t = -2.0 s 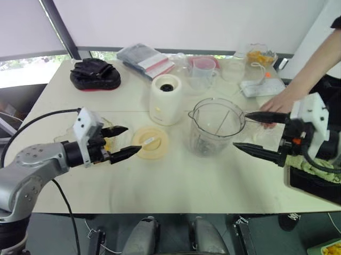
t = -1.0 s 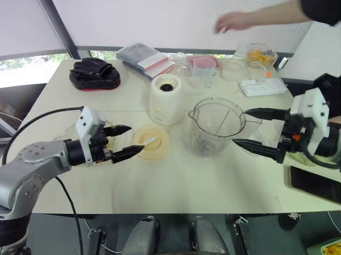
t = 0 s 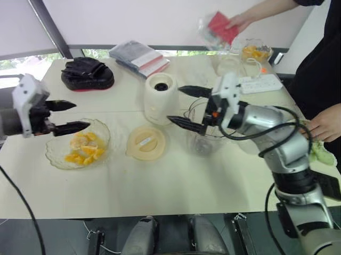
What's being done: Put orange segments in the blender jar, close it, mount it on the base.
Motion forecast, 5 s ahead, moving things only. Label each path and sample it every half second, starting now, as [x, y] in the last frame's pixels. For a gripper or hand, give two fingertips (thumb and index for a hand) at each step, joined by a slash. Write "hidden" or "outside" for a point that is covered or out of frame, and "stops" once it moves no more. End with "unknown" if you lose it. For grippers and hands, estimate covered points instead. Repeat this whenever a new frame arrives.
orange segment clump: [91, 151] [88, 152] [85, 154] [84, 155] [84, 155] [85, 155] [84, 154] [84, 152] stops
translucent measuring cup: [261, 133] [258, 132] [256, 131] [254, 130] stops
clear blender jar: [211, 126] [208, 126] [206, 125] [204, 124] stops
plastic bag with red contents: [218, 31] [261, 36] [303, 60] [336, 78] [334, 77] [332, 76] [331, 79] [317, 78] [313, 78] [314, 79] [314, 81]
green cloth: [309, 142] [307, 140] [304, 139] [302, 138] stops
black smartphone: [314, 183] [311, 180] [309, 178] [307, 176] [307, 176] [308, 176] [320, 174] hidden hidden hidden hidden
left gripper: [77, 105]/[91, 124] [73, 122]/[81, 140] [78, 134]/[81, 152] [83, 143]/[82, 161] [85, 144]/[85, 159] [87, 145]/[88, 156] [85, 147]/[87, 157] [84, 146]/[84, 154] [81, 142]/[85, 158] [81, 143]/[84, 157] [81, 144]/[83, 156]
right gripper: [177, 89]/[166, 117] [171, 89]/[160, 117] [171, 88]/[161, 117] [173, 87]/[163, 115] [176, 83]/[165, 112] [178, 80]/[166, 108] [181, 79]/[168, 106] [181, 78]/[168, 105] stops
hand on the left: [226, 28]/[230, 33] outside outside outside outside outside outside [334, 66]/[336, 75] [327, 65]/[327, 75] [328, 66]/[328, 76] [329, 67]/[329, 77]
hand on the right: [308, 124]/[299, 131] outside outside outside outside [317, 165]/[318, 184] [331, 178]/[328, 192] outside outside outside outside

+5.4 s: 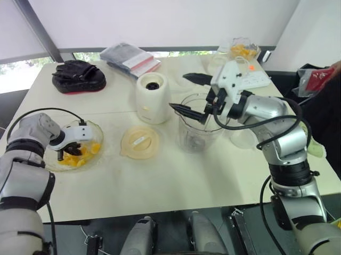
orange segment clump: [85, 150] [87, 149] [86, 145] [76, 135] [77, 107] [119, 43] [189, 49] [212, 98] [209, 139] [206, 146] [206, 148]
translucent measuring cup: [253, 129] [253, 129] [253, 129] [253, 129] [253, 129] [257, 130] [257, 130] [258, 131] [260, 132] [258, 132] [258, 135]
pale yellow blender lid: [140, 142] [140, 142] [140, 142] [141, 142] [141, 142] [143, 142] stops
clear blender jar: [204, 123] [204, 123] [204, 123] [204, 123] [205, 123] [208, 124] [208, 124] [209, 124] [211, 125] stops
plastic bag with red contents: [314, 82] [315, 82] [315, 82] [317, 85] [318, 86] [321, 88] [322, 88] [323, 89] [325, 92] [324, 92] [322, 99]
green cloth: [300, 137] [300, 137] [300, 137] [300, 137] [300, 137] [303, 139] [302, 139] [299, 139] [299, 140] [297, 140] [297, 145]
left gripper: [81, 146]/[82, 155] [85, 146]/[87, 152] [87, 143]/[90, 145] [78, 132]/[80, 134] [79, 103]/[81, 105] [122, 38]/[125, 41] [194, 46]/[196, 49] [216, 96]/[218, 101] [222, 99]/[222, 117] [201, 65]/[202, 86] [178, 124]/[179, 145]
right gripper: [182, 76]/[169, 104] [182, 76]/[169, 103] [182, 75]/[169, 103] [182, 76]/[169, 104] [181, 77]/[168, 105] [197, 80]/[181, 107] [230, 90]/[208, 113] [251, 111]/[225, 133] [267, 123]/[239, 141] [304, 140]/[267, 148] [318, 156]/[282, 153]

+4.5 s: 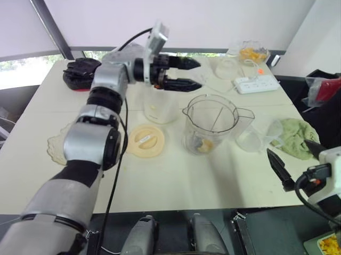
translucent measuring cup: [258, 132] [258, 135] [255, 133] [255, 133] [255, 133] [258, 134] [271, 126] [281, 91] [273, 65] [254, 82] [248, 88]
plastic bag with red contents: [324, 92] [322, 99] [321, 95] [320, 94] [320, 94] [320, 94] [321, 92] hidden hidden hidden [325, 89]
left gripper: [201, 65]/[202, 86] [178, 124]/[179, 145] [179, 127]/[182, 148] [177, 128]/[181, 149] [177, 128]/[181, 149] [177, 128]/[181, 149] [178, 127]/[183, 148] [181, 126]/[185, 147] stops
right gripper: [304, 140]/[267, 148] [318, 156]/[282, 153] [297, 155]/[272, 147] [292, 152]/[269, 145] [287, 146]/[274, 140] [285, 137]/[281, 135] [300, 118]/[295, 117] [319, 70]/[313, 72] [315, 32]/[309, 37] [281, 46]/[277, 53] [268, 56]/[265, 64]

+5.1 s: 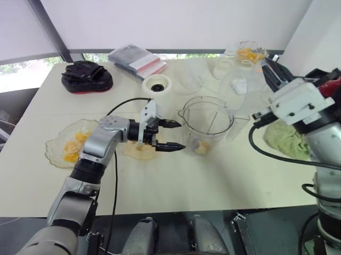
translucent measuring cup: [247, 89] [246, 90] [275, 84] [292, 120] [272, 137] [268, 139] [264, 141] [264, 141] [265, 142] [266, 143] [267, 143]
plastic bag with red contents: [325, 89] [325, 89] hidden [321, 89] [316, 89] [317, 89] [318, 90] [322, 92] [324, 92] [327, 93] [329, 93]
left gripper: [182, 125]/[186, 147] [182, 126]/[186, 147] [183, 125]/[188, 147] [182, 126]/[186, 147] [175, 126]/[179, 148] [165, 130]/[168, 152] [159, 133]/[160, 155] [161, 133]/[163, 154] [158, 130]/[159, 151] [152, 127]/[152, 146] [147, 123]/[145, 141]
right gripper: [265, 58]/[262, 66] [264, 60]/[261, 68] [319, 64]/[313, 65] [325, 114]/[320, 115] [304, 141]/[298, 140] [297, 145]/[292, 144] [292, 149]/[287, 147] [294, 160]/[281, 150] [288, 153]/[273, 149] [274, 137]/[260, 142] [259, 121]/[247, 136]

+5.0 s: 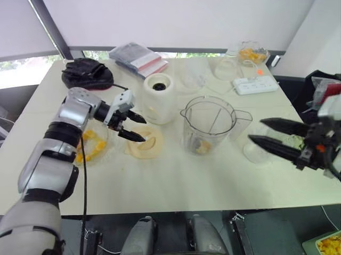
pale yellow blender lid: [144, 142] [144, 142] [144, 142] [145, 141] [144, 141] [145, 140] [144, 142] [157, 129] [147, 101] [172, 79] [185, 73]
left gripper: [147, 123]/[145, 141] [142, 133]/[142, 149] [143, 127]/[148, 141] [141, 128]/[146, 140] [145, 131]/[148, 142] [145, 133]/[146, 145] [144, 137]/[145, 143] [157, 124]/[158, 130] [145, 95]/[147, 103] [170, 73]/[172, 82] [184, 66]/[186, 76]
right gripper: [259, 121]/[247, 136] [223, 138]/[214, 152] [222, 131]/[213, 145] [219, 130]/[211, 144] [220, 130]/[212, 143] [221, 128]/[212, 141] [224, 130]/[214, 142] [230, 133]/[218, 145] [253, 135]/[228, 144] [260, 128]/[232, 131] [257, 123]/[230, 126]

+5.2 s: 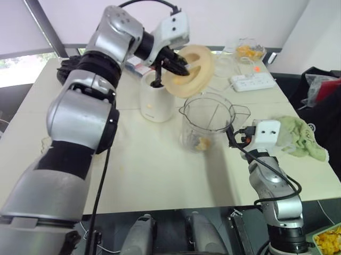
orange segment clump: [202, 144] [202, 143] [202, 142] [202, 143] [202, 145] [207, 149] [211, 153] stops
translucent measuring cup: [268, 140] [267, 139] [269, 136] [270, 135] [271, 136] [275, 140] [278, 144] [279, 147] [280, 148] [280, 148] [277, 146]
pale yellow blender lid: [189, 71] [192, 72] [196, 74] [204, 89] [211, 105] [215, 115] [219, 125] [219, 127] [219, 123] [219, 121] [216, 120]
clear blender jar: [206, 122] [205, 122] [206, 120] [206, 121] [207, 124] [212, 129] [216, 135] [218, 136] [218, 135] [218, 133] [215, 131]
plastic bag with red contents: [322, 90] [321, 89] [321, 89] [321, 89] [322, 90] [325, 96] [329, 102] [330, 108] [330, 109] [330, 108] [327, 105]
green cloth: [296, 137] [295, 137] [295, 137] [295, 137] [296, 137] [301, 142] [305, 147] [306, 151] [307, 152] [307, 152] [304, 149]
left gripper: [188, 65]/[190, 74] [191, 65]/[193, 75] [194, 67]/[196, 78] [203, 82]/[203, 92] [212, 98]/[210, 108] [217, 108]/[214, 117] [222, 117]/[218, 126] [222, 119]/[219, 128] [220, 117]/[220, 125] [219, 113]/[220, 123] [218, 100]/[216, 122]
right gripper: [255, 122]/[229, 124] [254, 120]/[229, 123] [243, 117]/[230, 119] [241, 119]/[232, 120] [242, 124]/[233, 124] [247, 132]/[238, 132] [251, 139]/[243, 140] [251, 140]/[242, 141] [250, 136]/[242, 138] [250, 133]/[242, 134] [248, 132]/[240, 133]

